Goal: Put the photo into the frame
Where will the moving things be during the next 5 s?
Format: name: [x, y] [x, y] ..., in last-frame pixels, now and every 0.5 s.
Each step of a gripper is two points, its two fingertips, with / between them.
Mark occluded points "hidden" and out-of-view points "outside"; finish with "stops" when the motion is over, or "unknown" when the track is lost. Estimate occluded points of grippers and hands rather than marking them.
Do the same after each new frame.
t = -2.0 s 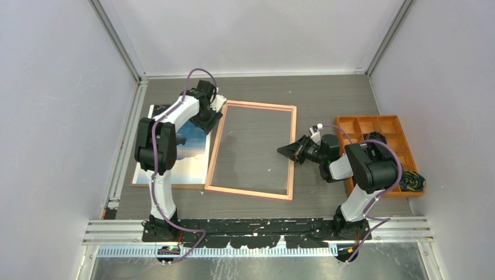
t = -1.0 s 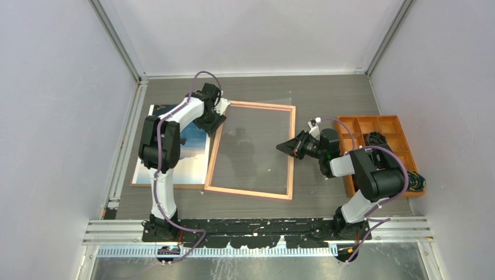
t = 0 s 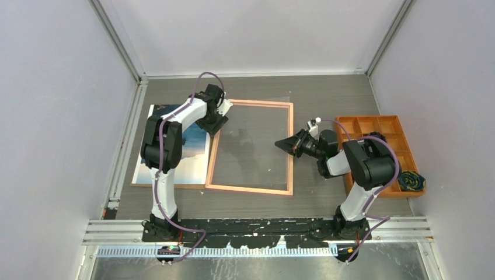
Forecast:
robot's right gripper: [275, 143]/[275, 143] [270, 142]/[279, 150] [270, 146]/[287, 152] [273, 146]/[291, 151] [273, 146]/[292, 151] [276, 144]/[294, 150] [278, 143]/[295, 149] [278, 140]/[294, 146] [276, 141]/[291, 147] [273, 136]/[287, 144] [271, 134]/[282, 143]

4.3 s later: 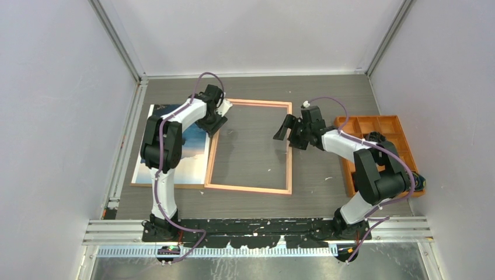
clear plastic sheet: [252, 145] [249, 144] [248, 144] [251, 142] [251, 140] [250, 139] [248, 136] [249, 138] [250, 141] stops
robot's left gripper: [202, 128]/[211, 136] [199, 127]/[208, 135] [197, 126]/[206, 134] [201, 126]/[210, 134] [202, 127]/[211, 134] [200, 126]/[209, 133] [184, 116]/[195, 120] [189, 125]/[200, 129] [195, 127]/[205, 132] stops
robot's right gripper: [274, 138]/[288, 145] [271, 134]/[284, 143] [269, 126]/[278, 136] [268, 124]/[268, 135] [269, 127]/[271, 132] [269, 135]/[269, 135] [263, 122]/[263, 122] [266, 134]/[266, 134] [271, 138]/[271, 138] stops

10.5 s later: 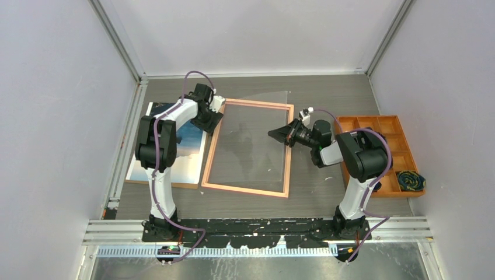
robot's right gripper: [269, 133]/[269, 133] [269, 134]/[269, 134] [269, 133]/[269, 134] [269, 134]/[269, 134] [268, 133]/[268, 133] [268, 135]/[268, 135] [268, 138]/[269, 139] [265, 135]/[277, 145] [268, 141]/[284, 149] [267, 137]/[282, 146] [264, 129]/[269, 133]

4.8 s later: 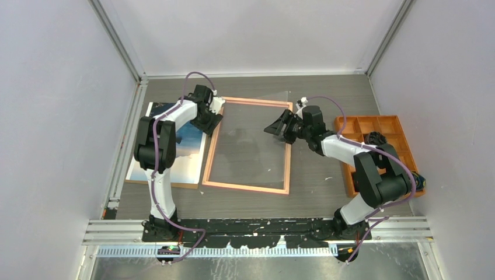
robot's right gripper: [265, 131]/[273, 136] [263, 127]/[265, 129] [262, 124]/[263, 125] [262, 125]/[262, 126] [264, 127]/[264, 128] [263, 126]/[263, 127] [263, 126]/[263, 127] [263, 127]/[263, 127] [259, 123]/[259, 123] [260, 129]/[269, 137] [261, 130]/[274, 137]

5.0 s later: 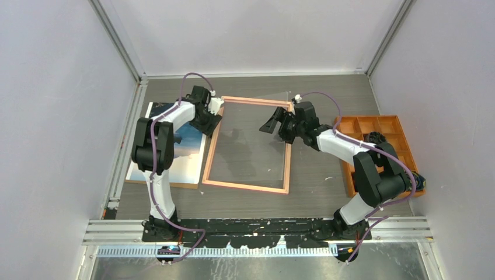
wooden picture frame: [251, 144] [251, 144] [251, 144] [251, 144] [251, 144] [258, 144] [267, 146] stops
clear plastic sheet: [251, 140] [251, 142] [251, 143] [251, 144] [251, 144] [258, 144] [267, 146] stops
robot's left gripper: [202, 130]/[211, 136] [202, 130]/[211, 136] [202, 130]/[211, 136] [202, 130]/[211, 136] [202, 130]/[212, 136] [206, 131]/[216, 137] [216, 125]/[226, 131] [127, 116]/[150, 117] [116, 137]/[128, 138] [121, 141]/[132, 142] [135, 136]/[146, 138]
robot's right gripper: [261, 130]/[274, 137] [264, 133]/[280, 140] [268, 133]/[285, 140] [269, 133]/[287, 141] [272, 132]/[291, 139] [283, 123]/[301, 132] [280, 125]/[297, 134] [221, 125]/[241, 128] [204, 142]/[224, 143] [205, 148]/[224, 150] [206, 142]/[224, 147]

